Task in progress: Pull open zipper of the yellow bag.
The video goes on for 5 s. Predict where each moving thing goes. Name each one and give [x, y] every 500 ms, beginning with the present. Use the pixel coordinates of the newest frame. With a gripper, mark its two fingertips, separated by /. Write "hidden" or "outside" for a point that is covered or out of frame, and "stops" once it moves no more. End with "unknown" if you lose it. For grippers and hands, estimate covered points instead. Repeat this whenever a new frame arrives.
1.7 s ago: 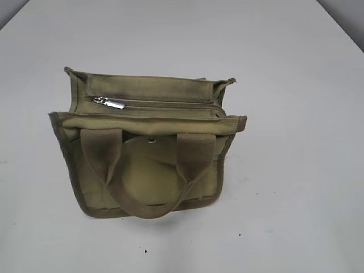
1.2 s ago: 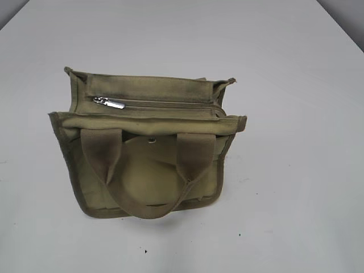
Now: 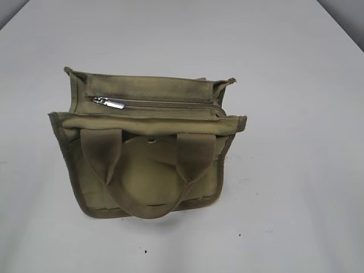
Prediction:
robot's left gripper: outside [21, 100]/[32, 88] [82, 101]/[92, 88] [92, 92]/[103, 80] [107, 97]/[115, 88] [113, 94]/[113, 94] [115, 92]/[115, 91] stops
robot's right gripper: outside [331, 204]/[359, 177] [266, 146]/[285, 117] [183, 97]/[200, 71] [157, 128]/[170, 96] [167, 163]/[174, 127] [155, 124]/[169, 93] [151, 112]/[165, 83] [118, 99]/[133, 72] [116, 106]/[130, 82] [122, 114]/[128, 103]

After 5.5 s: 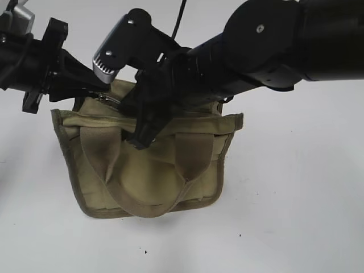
silver zipper pull: [113, 103] [122, 105] [126, 107] [124, 109] [128, 109] [184, 109] hidden hidden hidden hidden hidden
robot's left gripper: [116, 93]/[116, 93] [117, 93]/[117, 93] [117, 93]/[117, 93] [118, 94]/[118, 94] [118, 95]/[119, 95] [121, 90]/[121, 90] [120, 90]/[120, 90] [110, 106]/[120, 91] outside outside outside
robot's right gripper: [124, 108]/[125, 108] [164, 99]/[164, 98] [132, 99]/[134, 90] [127, 117]/[131, 100] [129, 115]/[129, 114] [184, 109]/[184, 109] [255, 124]/[255, 124] [261, 139]/[287, 126] outside outside outside

